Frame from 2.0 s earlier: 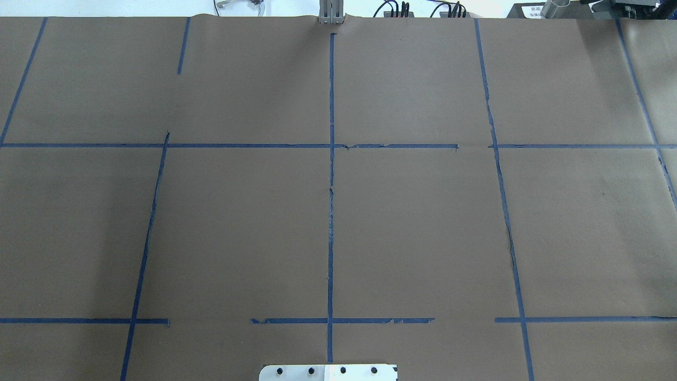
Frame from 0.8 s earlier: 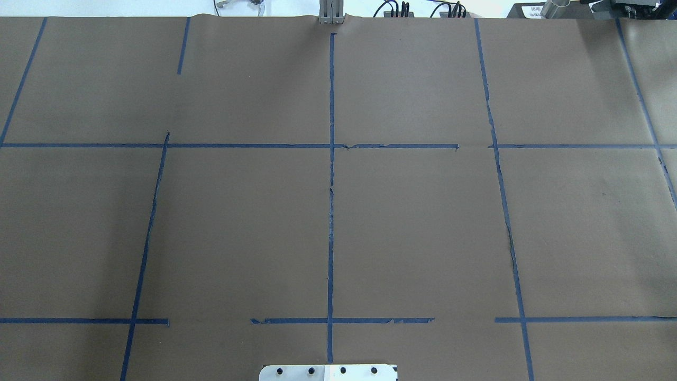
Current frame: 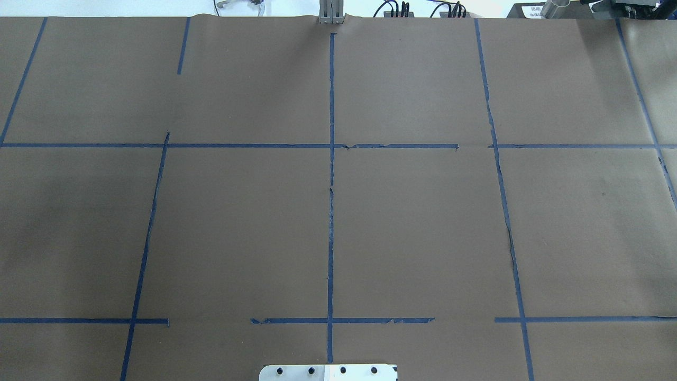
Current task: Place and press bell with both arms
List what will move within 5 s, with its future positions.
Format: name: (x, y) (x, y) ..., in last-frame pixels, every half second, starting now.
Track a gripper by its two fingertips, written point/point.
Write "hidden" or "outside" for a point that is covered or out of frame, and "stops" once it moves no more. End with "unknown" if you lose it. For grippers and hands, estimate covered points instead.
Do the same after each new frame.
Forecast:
light blue call bell: hidden hidden hidden hidden hidden hidden hidden hidden hidden (82, 186) (195, 155)
robot's left gripper: outside outside outside outside outside outside outside outside outside/(15, 242) (69, 178)/(99, 181) (185, 150)/(216, 151)

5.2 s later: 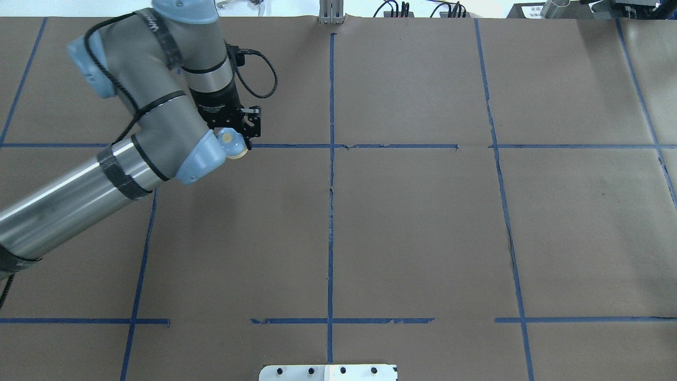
light blue call bell: (233, 144) (300, 147) (322, 165) (328, 175) stops
robot's left gripper: (220, 147)/(249, 147) (288, 153)/(316, 151) (309, 169)/(336, 167) (316, 177)/(342, 175) (317, 176)/(353, 173) (308, 149)/(346, 147) (227, 126)/(267, 128) (107, 130)/(149, 135) outside/(38, 134) outside outside
robot's right gripper: outside outside outside outside outside outside outside outside (633, 126)/(672, 120) (506, 114)/(546, 111) (403, 144)/(437, 143)

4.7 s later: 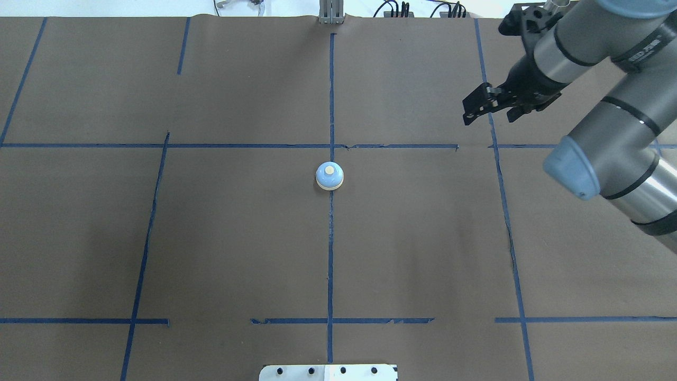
robot's right gripper: (467, 121)/(507, 119) (379, 153)/(405, 152) (337, 164)/(337, 164) (328, 170)/(328, 170) (330, 173)/(330, 173) (325, 168)/(325, 168) (327, 149)/(330, 149) (384, 112)/(416, 110) (522, 87)/(559, 79) (661, 120)/outside outside

